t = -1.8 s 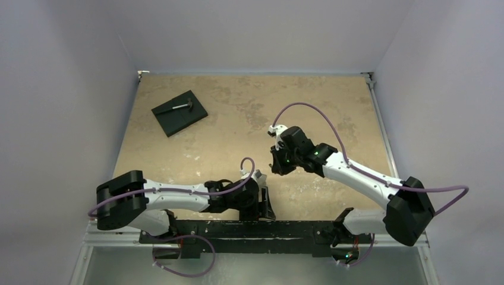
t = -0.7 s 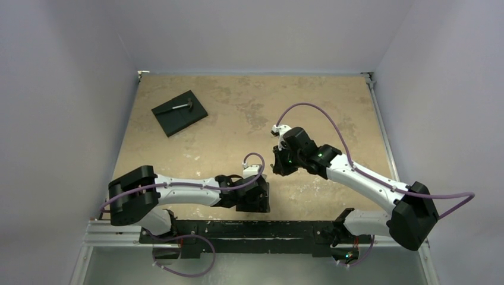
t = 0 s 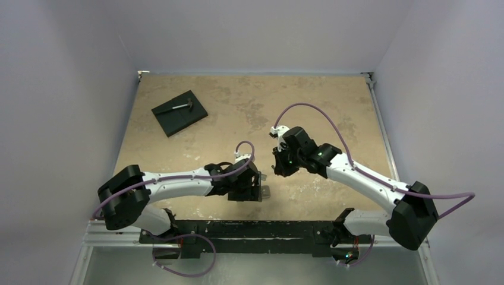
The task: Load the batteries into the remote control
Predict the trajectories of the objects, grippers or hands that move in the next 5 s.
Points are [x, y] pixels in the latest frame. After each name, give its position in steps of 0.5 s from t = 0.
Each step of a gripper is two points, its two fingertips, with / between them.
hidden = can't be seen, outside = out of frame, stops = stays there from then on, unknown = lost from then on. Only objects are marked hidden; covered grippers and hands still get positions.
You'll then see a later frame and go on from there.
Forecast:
small battery: [273, 168] [269, 168] [261, 176] [253, 185] [250, 191] hidden hidden hidden hidden [247, 192] [247, 192]
robot's left gripper: [244, 198]/[260, 198] [230, 187]/[247, 187] [217, 177]/[234, 176] [206, 170]/[223, 167] [198, 166]/[215, 162] [199, 164]/[216, 160] [200, 164]/[217, 160] [200, 164]/[216, 161] [200, 164]/[217, 160] [202, 164]/[218, 161] [211, 179]/[225, 176]
robot's right gripper: [276, 171]/[277, 171] [272, 170]/[272, 170] [261, 177]/[262, 177] [255, 186]/[255, 186] [254, 191]/[254, 191] [252, 194]/[253, 193] [252, 194]/[252, 192] [251, 195]/[252, 192] [250, 196]/[252, 191] [247, 190]/[249, 184] [254, 189]/[259, 184]

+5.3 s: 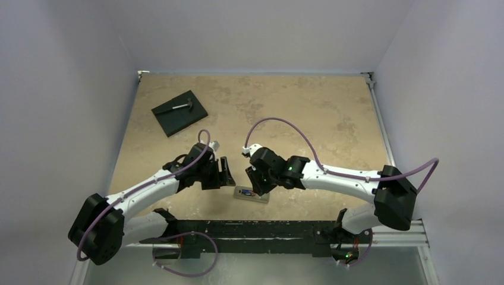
robot's left gripper: [221, 186]/[234, 183] [228, 191]/[239, 188] [232, 190]/[242, 188] [233, 191]/[242, 189] [234, 191]/[241, 189] [235, 191]/[241, 189] [235, 191]/[242, 189] [235, 192]/[241, 190] [234, 193]/[240, 192] [231, 192]/[239, 190] [228, 187]/[238, 185]
robot's right gripper: [254, 190]/[259, 186] [251, 193]/[257, 191] [250, 192]/[255, 191] [251, 192]/[256, 191] [252, 192]/[255, 192] [251, 193]/[253, 193] [250, 193]/[251, 193] [247, 193]/[247, 193] [248, 188]/[253, 186] [252, 176]/[262, 170] [252, 174]/[260, 167]

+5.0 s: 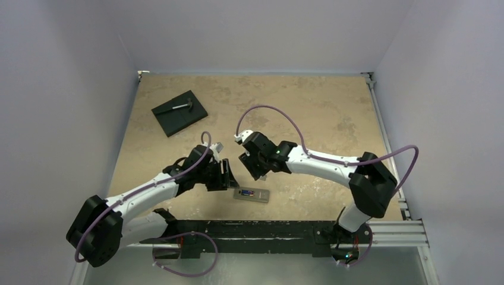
grey battery cover: [259, 176] [259, 176] [259, 176] [259, 176] [259, 176] [259, 176] [259, 175] [255, 167] [251, 170] [248, 168] [245, 166]
robot's left gripper: [228, 187]/[238, 186] [225, 188]/[236, 186] [225, 188]/[236, 185] [225, 187]/[236, 185] [225, 187]/[236, 185] [226, 187]/[237, 185] [226, 187]/[237, 184] [229, 186]/[240, 184] [240, 176]/[248, 173] [241, 169]/[248, 166] [244, 166]/[247, 164]
robot's right gripper: [252, 173]/[260, 167] [251, 174]/[256, 168] [248, 173]/[252, 168] [249, 173]/[253, 169] [249, 173]/[253, 169] [250, 173]/[252, 171] [251, 172]/[252, 170] [245, 161]/[247, 160] [244, 161]/[246, 160] [240, 157]/[242, 157] [239, 155]/[241, 155]

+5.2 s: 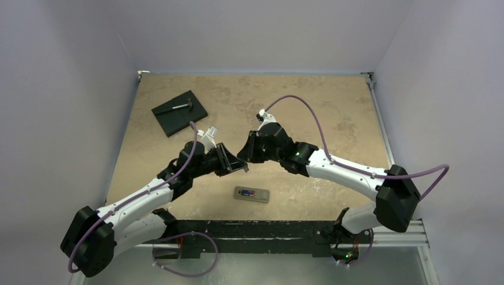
robot's left gripper: [244, 165]/[246, 164] [246, 165]/[247, 164] [245, 168]/[246, 167] [240, 166]/[240, 166] [239, 171]/[239, 170] [239, 170]/[239, 169] [239, 169]/[239, 168] [239, 169]/[239, 168] [239, 171]/[239, 166] [240, 168]/[241, 160] [232, 165]/[237, 162]
robot's right gripper: [239, 154]/[241, 154] [240, 155]/[244, 155] [240, 157]/[251, 152] [243, 178]/[247, 163] [246, 186]/[246, 174] [245, 181]/[245, 172] [242, 179]/[242, 172] [242, 174]/[242, 169] [242, 172]/[242, 172] [246, 173]/[246, 173] [252, 163]/[252, 163]

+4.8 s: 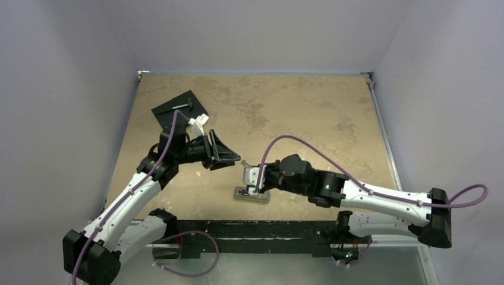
grey battery cover: [247, 165] [249, 172] [243, 182] [240, 183] [237, 183] [238, 183] [238, 178] [239, 170] stops
robot's left gripper: [235, 162]/[239, 157] [230, 167]/[236, 166] [235, 171]/[240, 173] [239, 176]/[243, 178] [241, 176]/[243, 178] [242, 177]/[242, 178] [240, 174]/[241, 174] [240, 166]/[241, 166] stops
robot's right gripper: [250, 168]/[250, 168] [251, 170]/[251, 170] [249, 179]/[249, 179] [246, 179]/[246, 179] [244, 177]/[243, 177] [244, 175]/[244, 175] [256, 170]/[256, 165] [265, 173]/[268, 168] [272, 194]/[272, 194] [266, 209]/[266, 209] [264, 203]/[264, 203]

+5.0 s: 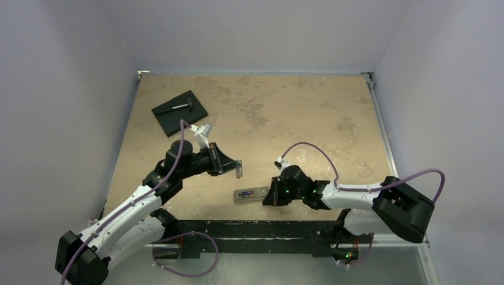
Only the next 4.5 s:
grey battery cover: [239, 169] [239, 170] [239, 169] [236, 170] [232, 172] [232, 172] [227, 167] stops
robot's left gripper: [239, 164]/[240, 164] [240, 165]/[240, 165] [239, 165]/[240, 165] [236, 164]/[237, 164] [232, 168]/[233, 167] [230, 167]/[231, 167] [225, 163]/[225, 162] stops
robot's right gripper: [264, 202]/[264, 202] [259, 193]/[259, 193] [254, 183]/[254, 183] [248, 181]/[248, 181] [248, 177]/[252, 175] [243, 167]/[250, 162] [233, 170]/[241, 165] [225, 171]/[234, 165] stops

